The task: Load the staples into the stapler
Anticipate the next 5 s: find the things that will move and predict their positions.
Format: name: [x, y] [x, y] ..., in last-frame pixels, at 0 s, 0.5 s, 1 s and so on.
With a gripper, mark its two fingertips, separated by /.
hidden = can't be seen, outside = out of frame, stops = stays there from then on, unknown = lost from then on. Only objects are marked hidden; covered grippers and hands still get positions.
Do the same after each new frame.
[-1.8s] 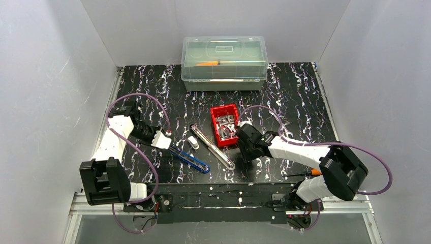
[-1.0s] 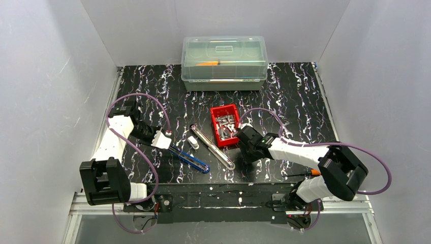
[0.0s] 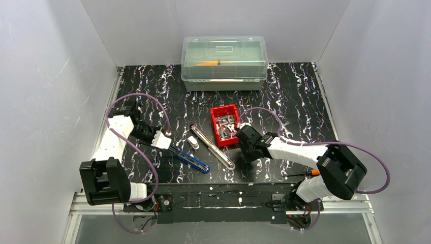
right gripper: [246, 162]/[249, 161] [237, 156]/[239, 155] [204, 163]/[207, 161] [194, 161]/[197, 159] [193, 161]/[196, 159] [193, 161]/[196, 159] [194, 163]/[197, 161] [194, 163]/[197, 161] [193, 163]/[197, 161] [193, 163]/[197, 161] [193, 166]/[198, 167]

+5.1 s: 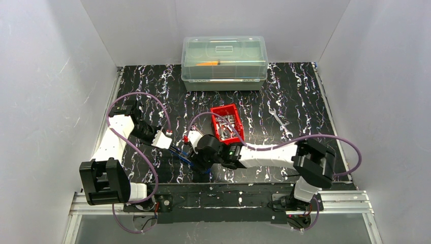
left gripper: [156, 142]/[161, 135] [156, 142]/[161, 135] [156, 141]/[161, 135] [158, 143]/[163, 137] [161, 147]/[167, 140] [161, 146]/[167, 140] [156, 127]/[161, 120] [151, 135]/[156, 131] [151, 137]/[158, 131] [152, 140]/[163, 132] [155, 138]/[166, 131]
right gripper: [193, 167]/[199, 169] [205, 168]/[215, 178] [203, 172]/[212, 179] [202, 171]/[210, 179] [200, 169]/[207, 179] [199, 169]/[205, 179] [199, 169]/[205, 179] [199, 169]/[205, 179] [199, 169]/[205, 179] [199, 168]/[205, 178] [202, 166]/[208, 176]

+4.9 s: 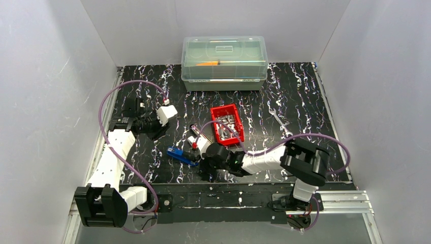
beige and silver stapler: [212, 147] [212, 147] [212, 147] [212, 147] [212, 147] [212, 146] [209, 141] [205, 140] [203, 142] stops
left gripper: [154, 140]/[165, 132] [162, 130]/[173, 125] [167, 121]/[179, 121] [183, 127]/[191, 123] [188, 129]/[194, 125] [188, 129]/[194, 124] [185, 122]/[191, 118] [185, 118]/[191, 114] [192, 131]/[198, 127] [189, 126]/[198, 123] [185, 120]/[198, 119]
right gripper: [199, 168]/[205, 178] [216, 155]/[224, 166] [222, 156]/[230, 168] [224, 157]/[232, 167] [224, 157]/[232, 167] [224, 157]/[232, 167] [220, 154]/[227, 163] [211, 148]/[218, 158] [205, 148]/[214, 158] [210, 146]/[218, 158] [215, 144]/[222, 158]

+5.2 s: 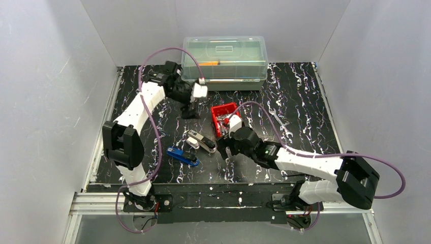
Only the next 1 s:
left gripper: [184, 118]/[198, 117] [163, 122]/[174, 114] [162, 129]/[169, 120]
right gripper: [218, 144]/[224, 158] [255, 121]/[281, 122] [277, 127]/[305, 134]

